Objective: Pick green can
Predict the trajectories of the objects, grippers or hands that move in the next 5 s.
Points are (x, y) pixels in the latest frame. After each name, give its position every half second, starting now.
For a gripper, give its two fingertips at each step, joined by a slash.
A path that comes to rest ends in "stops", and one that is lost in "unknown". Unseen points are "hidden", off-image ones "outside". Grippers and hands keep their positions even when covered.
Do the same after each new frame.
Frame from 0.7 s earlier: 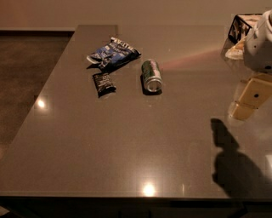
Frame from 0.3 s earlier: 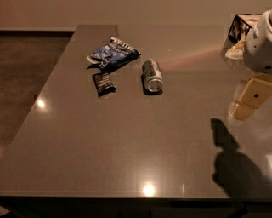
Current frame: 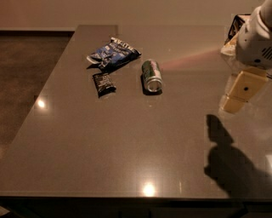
green soda can: (152, 76) (152, 76) (153, 76) (153, 76) (153, 76) (153, 76) (153, 76) (156, 75) (156, 72) (157, 65) (157, 52)
robot gripper: (223, 114)/(222, 52) (195, 96)/(212, 50) (173, 83)/(206, 48) (155, 74)/(199, 49) (144, 72)/(190, 54) (137, 73)/(184, 59) (133, 75)/(180, 63) (141, 78)/(171, 69) (144, 76)/(167, 67) (145, 70)/(166, 60) (146, 59)/(166, 47)

